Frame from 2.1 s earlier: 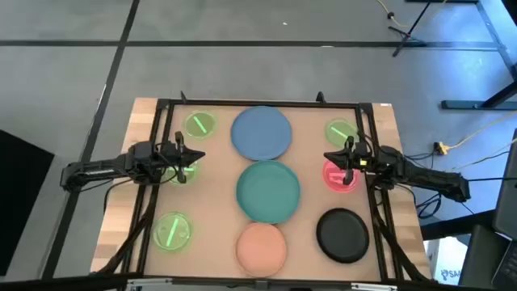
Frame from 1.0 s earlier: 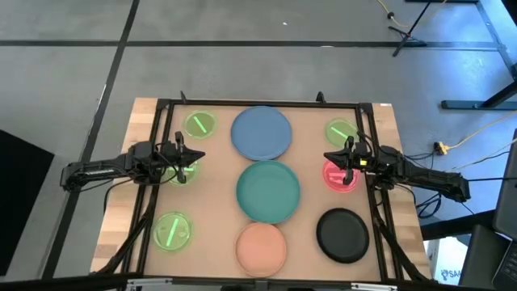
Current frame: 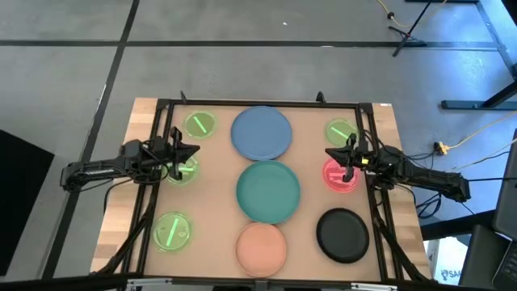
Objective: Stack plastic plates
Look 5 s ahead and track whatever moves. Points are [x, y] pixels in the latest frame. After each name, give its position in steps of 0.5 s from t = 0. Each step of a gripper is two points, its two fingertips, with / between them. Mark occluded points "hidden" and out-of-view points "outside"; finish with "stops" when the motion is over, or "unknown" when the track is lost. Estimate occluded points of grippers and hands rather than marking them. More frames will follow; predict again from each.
teal plate: [268, 192] [268, 192] [268, 192] [268, 192] [268, 192] [268, 192] [273, 195] [272, 189] [266, 176] [260, 133] [261, 130]
robot's left gripper: [199, 146]/[199, 147] [211, 143]/[211, 144] [222, 149]/[222, 149] [225, 152]/[225, 152] [225, 151]/[225, 151] stops
robot's right gripper: [326, 149]/[326, 149] [324, 145]/[325, 145] [310, 152]/[310, 152] [296, 164]/[297, 162] [292, 176]/[296, 169] [289, 177]/[292, 173] [290, 174]/[290, 173] [290, 172]/[290, 172] [279, 147]/[279, 147] [283, 107]/[283, 107] [280, 113]/[281, 112]

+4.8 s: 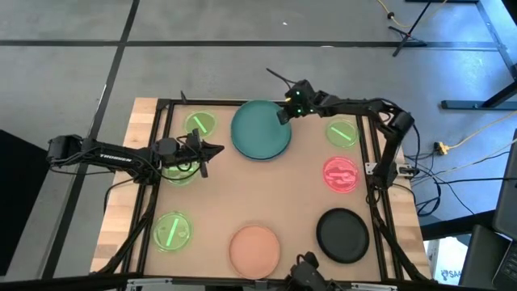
black plate: [343, 235] [343, 235] [343, 235] [343, 235] [343, 235] [343, 235] [343, 235] [337, 237] [331, 238] [321, 231] [302, 212]
robot's left gripper: [224, 147]/[224, 147] [224, 147]/[224, 147] [226, 157]/[226, 157] [225, 150]/[225, 152] [227, 166]/[226, 173] [237, 178]/[236, 186] [243, 178]/[243, 186] stops
robot's right gripper: [280, 113]/[280, 112] [280, 111]/[284, 108] [292, 133]/[296, 125] [284, 171]/[285, 161] [289, 206]/[287, 195] [318, 222]/[316, 211] [328, 216]/[327, 206] [330, 217]/[329, 209] [326, 214]/[326, 213] [317, 207]/[317, 207] [304, 188]/[304, 188]

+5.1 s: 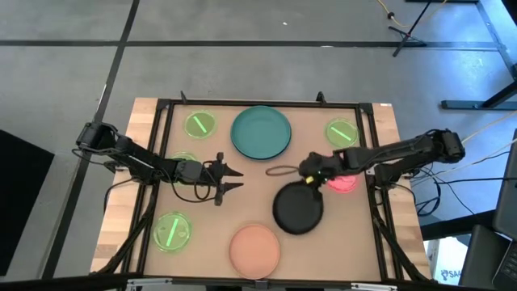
black plate: [298, 208] [273, 156] [269, 149] [265, 141] [261, 136] stops
peach plate: [254, 251] [254, 251] [254, 251] [254, 251] [254, 251] [254, 251] [254, 251] [255, 251] [258, 248] [267, 225] [263, 189]
robot's left gripper: [244, 176]/[244, 183] [244, 175]/[244, 183] [244, 174]/[244, 182] [244, 173]/[244, 181] [244, 173]/[244, 181] [244, 174]/[244, 182] [243, 178]/[243, 186] [241, 186]/[241, 194] [240, 190]/[239, 198] stops
robot's right gripper: [300, 183]/[300, 183] [287, 136]/[287, 136] [282, 117]/[282, 117] [277, 120]/[277, 120] [276, 123]/[279, 121] [272, 152]/[273, 148] [271, 211]/[271, 204] [261, 230]/[260, 224] [261, 223]/[261, 218] [268, 201]/[268, 201] [270, 160]/[270, 160]

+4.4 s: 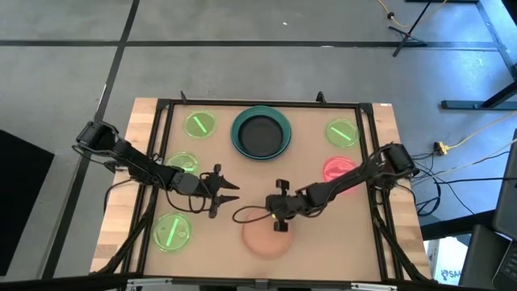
peach plate: [267, 232] [264, 196] [260, 160] [257, 132] [258, 135] stops
robot's left gripper: [240, 189]/[240, 197] [239, 191]/[239, 199] [239, 191]/[239, 199] [239, 191]/[239, 199] [239, 191]/[239, 199] [239, 191]/[240, 199] [228, 198]/[230, 206] [231, 206]/[232, 214] [201, 223]/[206, 230] [188, 234]/[193, 241] [186, 238]/[191, 244]
robot's right gripper: [267, 206]/[267, 205] [269, 172]/[269, 172] [272, 120]/[272, 120] [271, 116]/[271, 116] [269, 119]/[272, 116] [269, 142]/[272, 133] [278, 177]/[280, 168] [281, 197]/[281, 187] [281, 201]/[281, 191] stops

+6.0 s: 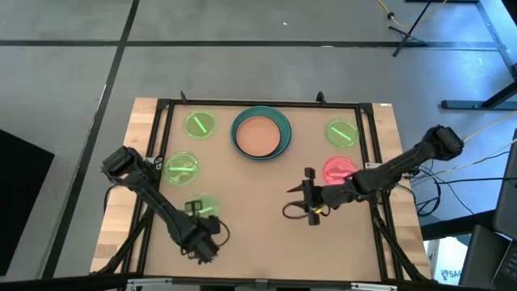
small translucent green plate: [201, 213] [218, 195] [234, 177] [250, 159] [254, 148] [256, 140] stops
robot's left gripper: [200, 228]/[200, 228] [234, 200]/[234, 200] [244, 179]/[244, 179] [245, 176]/[245, 176] [250, 159]/[250, 159] [251, 151]/[251, 151] [251, 149]/[252, 153] [246, 159]/[247, 165] [209, 175]/[212, 181] [198, 191]/[201, 196] [194, 188]/[197, 193]

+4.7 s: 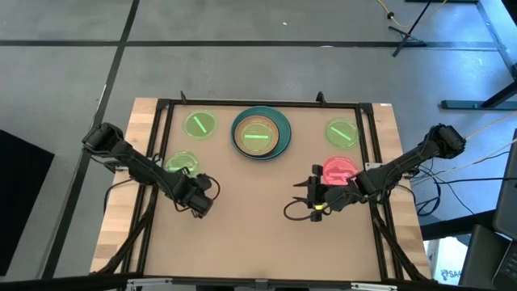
small translucent green plate: [181, 169] [181, 169] [181, 169] [181, 169] [181, 167] [182, 166] [191, 163] [214, 157] [237, 146] [254, 136] [254, 135]
robot's left gripper: [197, 189]/[199, 194] [195, 188]/[198, 193] [191, 186]/[196, 194] [193, 186]/[196, 192] [184, 178]/[188, 184] [187, 180]/[187, 180] [195, 177]/[195, 177] [215, 172]/[215, 172] [239, 160]/[239, 160] [249, 148]/[249, 148] [249, 146]/[250, 150]

